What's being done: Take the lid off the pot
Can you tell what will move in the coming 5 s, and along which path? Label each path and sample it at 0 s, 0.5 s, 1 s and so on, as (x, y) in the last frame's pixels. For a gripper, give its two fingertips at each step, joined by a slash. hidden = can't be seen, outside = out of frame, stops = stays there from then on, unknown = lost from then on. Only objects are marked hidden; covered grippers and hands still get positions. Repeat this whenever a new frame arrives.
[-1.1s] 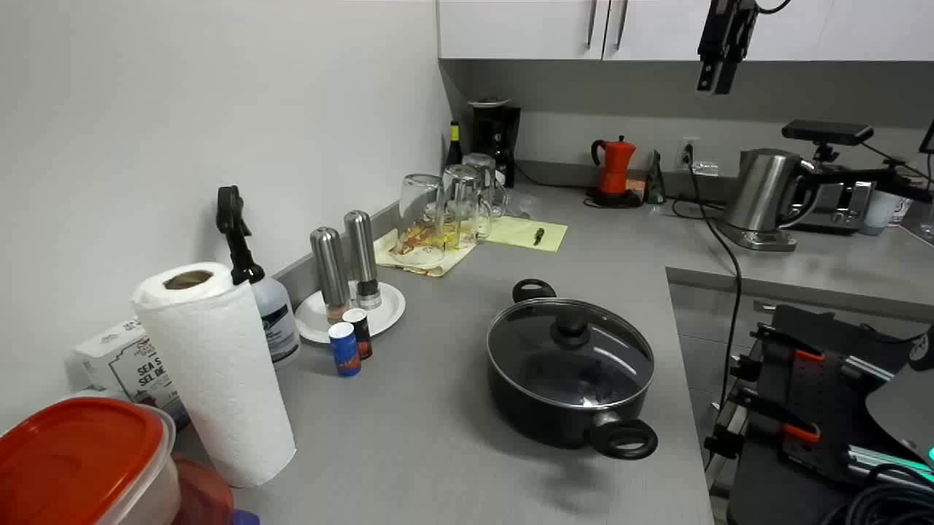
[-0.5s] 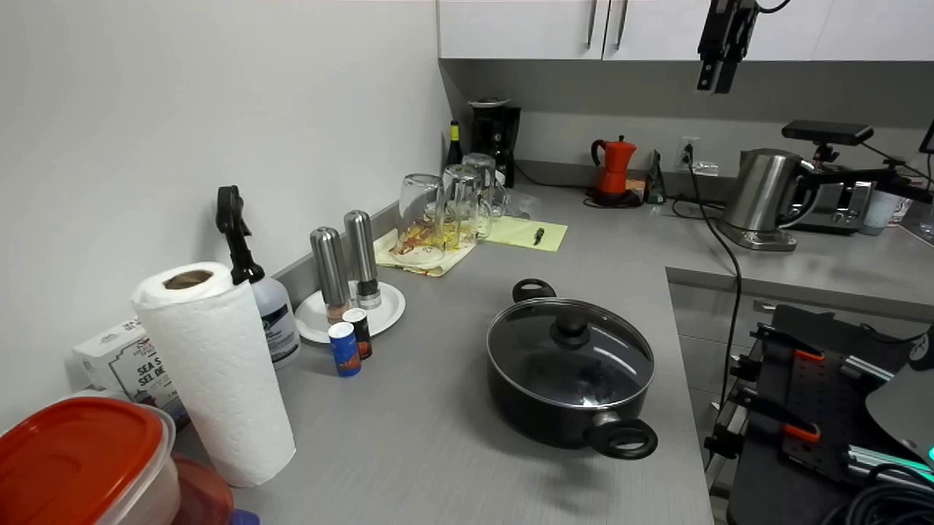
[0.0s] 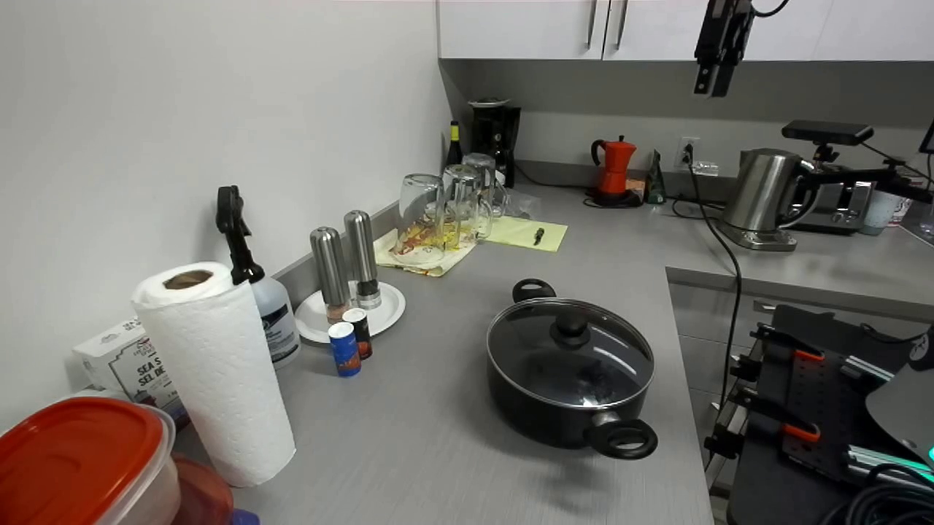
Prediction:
glass pot lid with black knob: (569, 350) (569, 350) (569, 350) (569, 350) (569, 350) (569, 350) (568, 351) (566, 350) (561, 335) (553, 270) (574, 228)
gripper: (717, 96)/(699, 100) (670, 132)/(652, 140) (627, 185)/(614, 202) (605, 239)/(597, 263) (599, 286)/(596, 315) (587, 307)/(588, 339) (572, 315)/(574, 346) (565, 321)/(566, 338) (560, 307)/(560, 323) (554, 239)/(551, 251) (583, 206)/(574, 213)

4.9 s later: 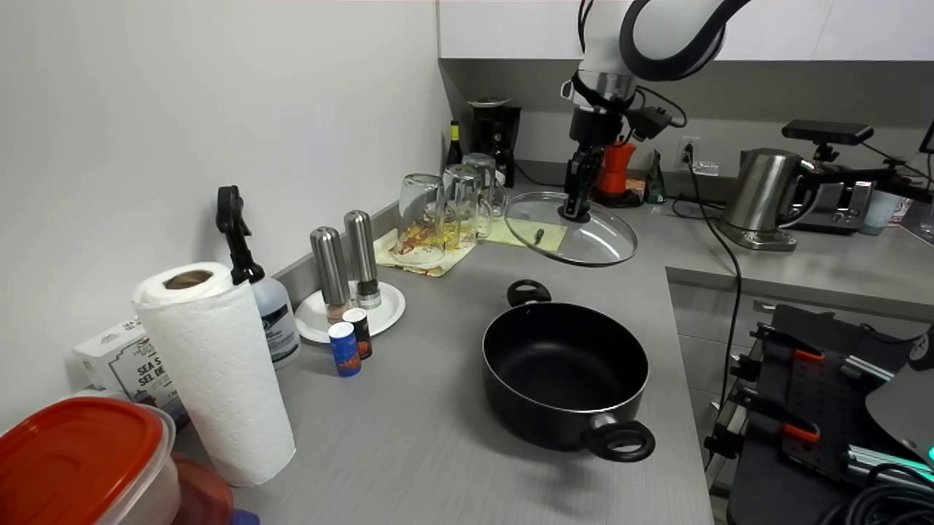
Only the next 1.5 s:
glass pot lid with black knob: (571, 229) (592, 230) (587, 266) (579, 293)
gripper: (578, 208)/(570, 215) (604, 211)/(592, 216) (596, 252)/(582, 257) (588, 281)/(574, 285)

